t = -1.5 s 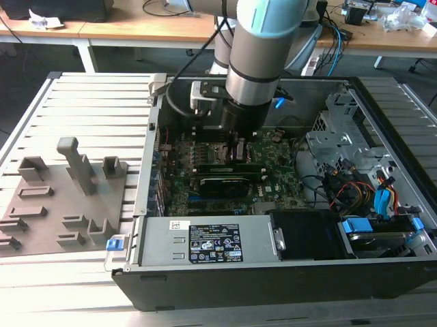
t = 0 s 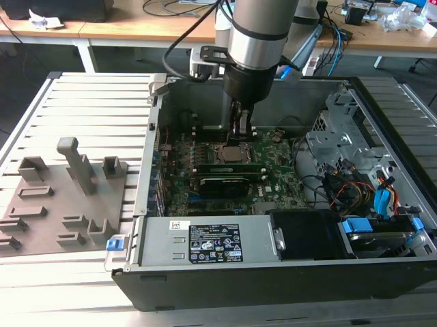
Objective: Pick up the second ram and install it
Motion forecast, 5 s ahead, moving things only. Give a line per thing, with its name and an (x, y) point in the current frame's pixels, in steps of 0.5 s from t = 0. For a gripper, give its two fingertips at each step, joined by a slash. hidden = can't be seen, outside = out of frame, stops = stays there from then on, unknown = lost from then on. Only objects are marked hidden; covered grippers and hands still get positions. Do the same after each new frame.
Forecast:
gripper: (232, 144)/(232, 144) (243, 147)/(243, 147) (247, 152)/(247, 152) (247, 157)/(247, 157) (250, 162)/(250, 162) (251, 164)/(251, 165) (251, 165)/(251, 165) (249, 162)/(249, 163) (231, 163)/(231, 163) (222, 163)/(222, 164) (221, 166)/(221, 166)

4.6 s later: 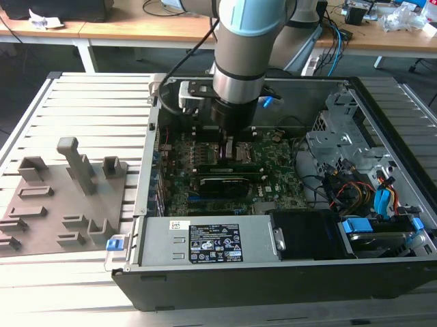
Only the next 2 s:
gripper: (221, 164)/(221, 164) (221, 166)/(221, 166) (221, 164)/(221, 165) (233, 163)/(233, 164) (236, 158)/(236, 158)

